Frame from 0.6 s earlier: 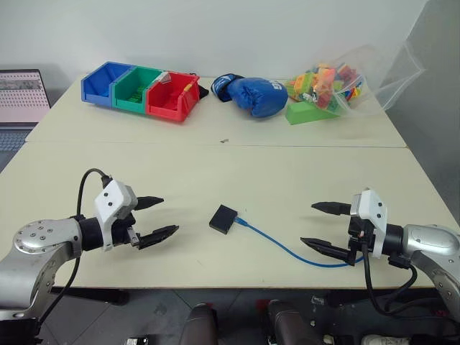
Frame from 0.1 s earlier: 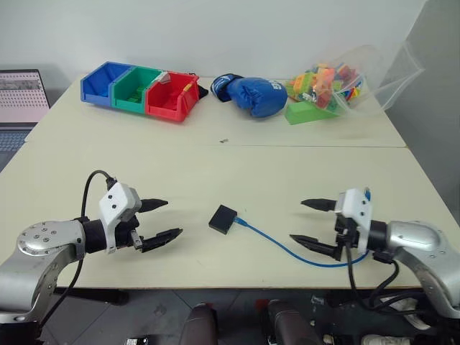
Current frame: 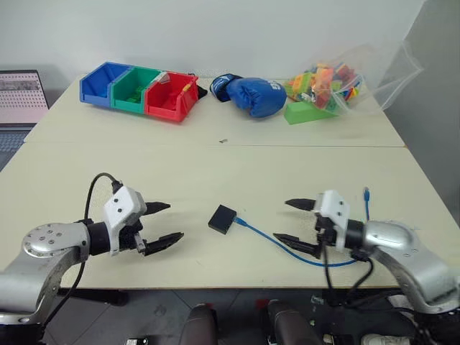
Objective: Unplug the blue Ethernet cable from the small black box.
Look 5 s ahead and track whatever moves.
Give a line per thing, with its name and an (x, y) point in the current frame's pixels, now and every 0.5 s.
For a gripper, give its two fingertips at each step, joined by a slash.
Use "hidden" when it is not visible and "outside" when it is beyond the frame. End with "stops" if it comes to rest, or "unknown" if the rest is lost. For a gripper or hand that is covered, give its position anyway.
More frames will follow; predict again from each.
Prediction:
small black box: (223, 219) (223, 218) (222, 217) (221, 207) (214, 206) (216, 201) (217, 202) (222, 206) (226, 208) (223, 212) (222, 213)
blue Ethernet cable: (317, 263) (317, 262) (318, 262) (320, 252) (316, 237) (317, 236) (319, 237) (320, 245) (322, 248) stops
left gripper: (171, 206)/(184, 234) (175, 207)/(188, 235) (179, 209)/(191, 236) (193, 203)/(204, 223) (213, 198)/(218, 213) (216, 198)/(218, 208) (216, 200)/(219, 209) (222, 204)/(224, 214) (226, 205)/(227, 217) (223, 208)/(223, 219) (221, 209)/(223, 219)
right gripper: (285, 203)/(273, 234) (266, 208)/(258, 228) (247, 213)/(243, 222) (238, 201)/(237, 206) (232, 192)/(233, 200) (234, 190)/(235, 199) (236, 194)/(237, 214) (243, 190)/(236, 220) (240, 193)/(232, 217) (243, 195)/(236, 215) (242, 201)/(238, 212)

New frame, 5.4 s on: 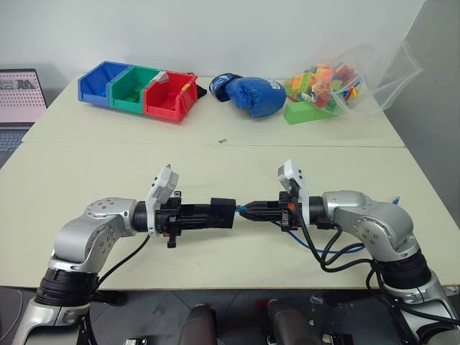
small black box: (223, 213) (212, 223) (213, 222) (214, 219) (215, 220) (209, 217) (201, 207) (197, 190) (163, 158) (148, 164) (146, 166)
blue Ethernet cable: (320, 250) (315, 248) (315, 249) (315, 249) (315, 251) (320, 259) (321, 243) (329, 233) stops
left gripper: (221, 209)/(223, 220) (212, 219)/(212, 230) (213, 218)/(214, 229) (214, 215)/(215, 227) (215, 217)/(215, 227) (209, 214)/(210, 225) (201, 205)/(203, 214) (198, 190)/(201, 197) (162, 157)/(169, 162) (142, 166)/(158, 170) (136, 174)/(161, 179)
right gripper: (242, 207)/(239, 213) (236, 208)/(233, 220) (234, 208)/(229, 219) (232, 210)/(228, 221) (234, 213)/(229, 220) (244, 215)/(240, 221) (258, 178)/(256, 182) (282, 164)/(278, 167) (268, 153)/(252, 168) (237, 158)/(223, 185) (240, 162)/(225, 188)

